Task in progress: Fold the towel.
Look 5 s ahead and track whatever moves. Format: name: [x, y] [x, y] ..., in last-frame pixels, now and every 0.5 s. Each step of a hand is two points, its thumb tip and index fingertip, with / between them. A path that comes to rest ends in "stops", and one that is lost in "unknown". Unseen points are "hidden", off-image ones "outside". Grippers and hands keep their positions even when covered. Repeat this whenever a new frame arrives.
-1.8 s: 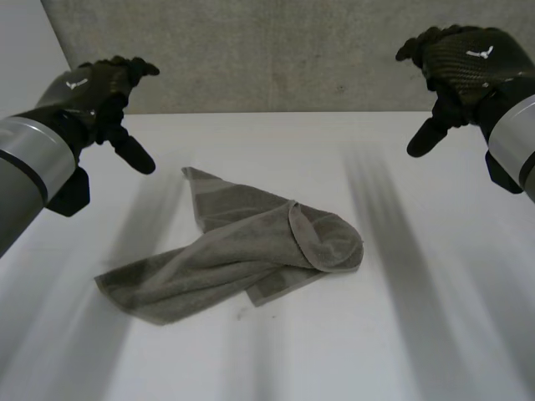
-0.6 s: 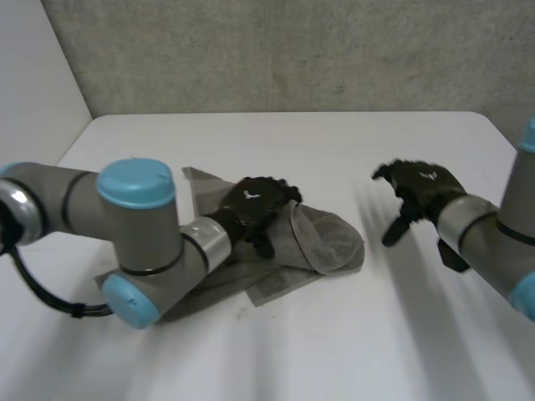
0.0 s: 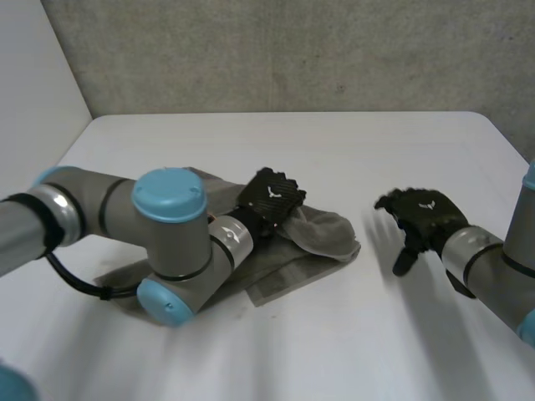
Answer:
gray towel: [237, 248] [214, 236] [272, 69] [309, 202] [315, 230] [321, 186] [299, 154] [276, 147] [263, 187] [266, 207] [269, 207]
left robot hand: [278, 229]/[299, 206] [212, 164]/[233, 136] [140, 71]/[160, 43] [194, 224]/[212, 199] [202, 257]/[219, 232] [146, 187]/[169, 148] [129, 108]/[150, 74] [143, 121]/[160, 98] [156, 244]/[177, 219] [145, 275]/[169, 241] [129, 265]/[150, 236]
right robot hand: [398, 272]/[377, 206] [290, 219]/[287, 184] [351, 84]/[331, 46] [375, 236]/[354, 189] [398, 269]/[385, 230] [469, 150]/[462, 126] [464, 66]/[454, 46] [428, 97]/[414, 77] [413, 227]/[395, 207] [437, 259]/[419, 238] [445, 259]/[427, 238]

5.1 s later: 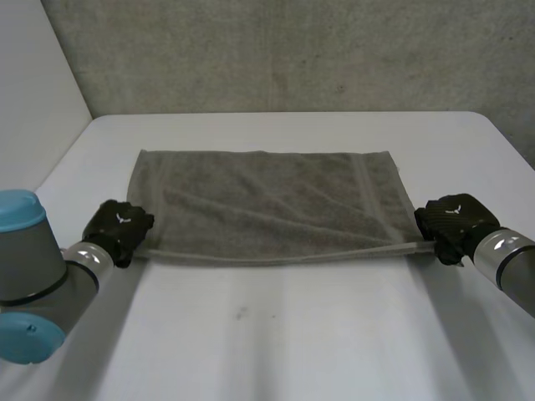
gray towel: [269, 206] [285, 239] [295, 258] [296, 259] [298, 260] [298, 260] [298, 260] [298, 260] [298, 260] [297, 251] [297, 246]
left robot hand: [126, 262]/[146, 235] [101, 241]/[122, 219] [91, 224]/[114, 197] [103, 214]/[133, 166] [115, 205]/[151, 135] [127, 226]/[155, 180] [142, 239]/[165, 206] [144, 239]/[162, 218] [144, 243]/[164, 219] [146, 220]/[163, 200] [148, 203]/[171, 168]
right robot hand: [446, 259]/[427, 238] [465, 223]/[448, 210] [474, 208]/[456, 189] [468, 221]/[446, 178] [462, 235]/[436, 168] [455, 241]/[432, 192] [449, 245]/[431, 217] [443, 251]/[430, 228] [442, 252]/[429, 229] [442, 232]/[431, 212] [450, 210]/[439, 174]

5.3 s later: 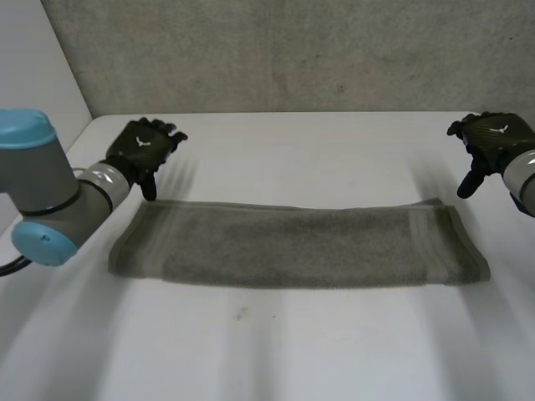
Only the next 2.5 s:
gray towel: [298, 246] [298, 246] [332, 248] [361, 253] [308, 256] [308, 257]
left robot hand: [150, 197]/[184, 137] [143, 228]/[177, 162] [146, 240]/[177, 171] [145, 236]/[176, 164] [147, 230]/[177, 153] [226, 256]/[259, 185]
right robot hand: [462, 194]/[450, 132] [463, 269]/[443, 223] [472, 282]/[459, 256] outside [246, 294]/[219, 271] [379, 286]/[345, 221]

